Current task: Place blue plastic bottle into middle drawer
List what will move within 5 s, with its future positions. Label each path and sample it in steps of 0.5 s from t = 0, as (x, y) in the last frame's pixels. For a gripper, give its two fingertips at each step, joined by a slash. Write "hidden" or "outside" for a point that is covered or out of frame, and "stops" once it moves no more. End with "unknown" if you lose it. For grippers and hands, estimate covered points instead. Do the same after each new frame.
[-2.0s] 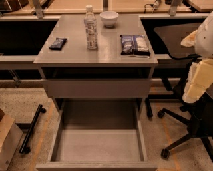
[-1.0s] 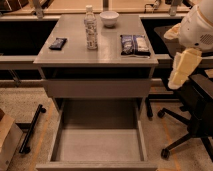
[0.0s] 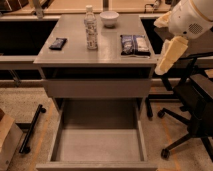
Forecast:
clear plastic water bottle with white cap: (91, 29) (91, 29) (91, 29) (91, 29) (91, 29) (91, 29) (91, 29) (91, 29) (90, 29) (88, 29) (84, 30)
robot gripper with yellow fingers: (158, 72)/(154, 24) (138, 61)/(139, 16) (119, 49)/(124, 10) (118, 49)/(124, 11) (111, 48)/(120, 10) (103, 45)/(115, 9) (96, 41)/(109, 10) (91, 40)/(102, 13) (86, 40)/(95, 16) (82, 41)/(89, 20) (79, 39)/(85, 22)

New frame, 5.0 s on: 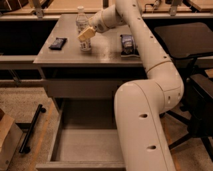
clear plastic water bottle with white cap: (84, 30) (82, 28) (84, 24) (88, 27) (91, 38) (93, 48) (93, 52) (91, 61) (89, 74) (88, 85) (86, 91)
robot gripper with yellow fingers: (79, 39)/(85, 22) (77, 36)/(82, 23) (79, 33)/(83, 19) (83, 36)/(87, 20) (87, 47)/(91, 31) (89, 57)/(94, 40) (88, 61)/(93, 45) (86, 70)/(90, 53) (85, 83)/(88, 66) (84, 93)/(87, 76) (82, 100)/(85, 83)

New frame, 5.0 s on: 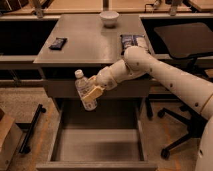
clear plastic water bottle with white cap: (86, 91) (85, 101) (86, 112) (85, 113) (84, 116) (84, 121) (83, 126) (80, 130) (78, 135) (77, 138) (76, 140)
robot gripper with yellow fingers: (82, 100)/(85, 83) (83, 110)/(85, 93) (83, 121)/(85, 104) (82, 122)/(84, 105) (81, 125)/(83, 108) (81, 130)/(83, 113) (82, 135)/(83, 118) (78, 139)/(80, 122) (76, 144)/(77, 127) (74, 146)/(76, 129) (73, 147)/(76, 131)

